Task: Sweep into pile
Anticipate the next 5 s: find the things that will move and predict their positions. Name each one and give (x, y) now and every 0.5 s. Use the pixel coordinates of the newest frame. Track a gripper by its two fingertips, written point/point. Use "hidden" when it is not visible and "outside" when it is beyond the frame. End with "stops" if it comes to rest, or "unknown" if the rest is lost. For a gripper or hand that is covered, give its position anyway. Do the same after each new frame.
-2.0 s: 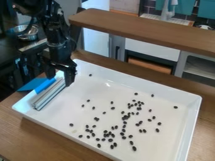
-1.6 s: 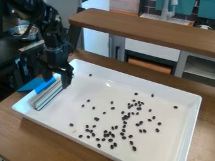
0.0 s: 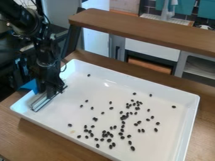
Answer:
silver aluminium bar: (49, 95) (53, 104) (63, 109) (83, 120) (105, 133) (118, 141) (103, 110) (86, 98) (77, 108) (82, 117) (90, 125)
black beans: (119, 121) (119, 121) (119, 122) (121, 122) (122, 123) (122, 126) (122, 126) stops
black robot gripper: (42, 93)/(50, 98) (47, 100)/(55, 105) (57, 106)/(66, 111) (77, 117)/(86, 123) (100, 128)/(110, 135) (112, 136)/(123, 143) (96, 105)/(106, 111) (78, 95)/(87, 99) (69, 104)/(77, 109) (74, 113)/(82, 120) (83, 121)/(92, 127)

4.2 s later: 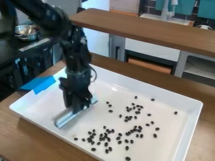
silver aluminium bar: (76, 112) (85, 120) (93, 128) (103, 136) (118, 144) (136, 153) (130, 139) (101, 99) (90, 93) (93, 97) (103, 102)
black beans: (122, 126) (123, 127) (124, 127) (126, 130) (133, 134) (144, 139) (147, 140) stops
black robot gripper: (68, 108)/(76, 113) (78, 116)/(86, 123) (87, 124)/(96, 131) (98, 131)/(107, 137) (112, 138)/(122, 146) (129, 147)/(140, 155) (122, 133)/(133, 140) (93, 95)/(102, 99) (83, 90)/(91, 93) (86, 94)/(94, 98) (97, 98)/(105, 103)

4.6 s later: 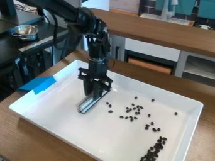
silver aluminium bar: (94, 98) (105, 103) (116, 108) (129, 114) (139, 120) (148, 132) (144, 133) (119, 111) (95, 89) (73, 80) (68, 85)
black beans: (147, 140) (147, 140) (148, 141) (149, 141) (152, 144) (157, 147) (162, 150) stops
black robot gripper: (88, 95)/(96, 99) (99, 99)/(107, 104) (111, 104)/(120, 109) (124, 109)/(133, 114) (134, 115)/(143, 121) (142, 127)/(151, 134) (138, 127)/(147, 135) (112, 107)/(121, 113) (87, 86)/(96, 90) (67, 76)/(75, 79) (62, 81)/(71, 84)

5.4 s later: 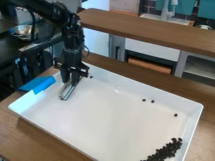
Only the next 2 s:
silver aluminium bar: (71, 86) (79, 89) (90, 93) (110, 102) (126, 108)
black robot gripper: (66, 82)/(74, 86) (74, 86)/(82, 90) (85, 90)/(93, 94) (106, 98)/(114, 103) (121, 104)/(130, 109)

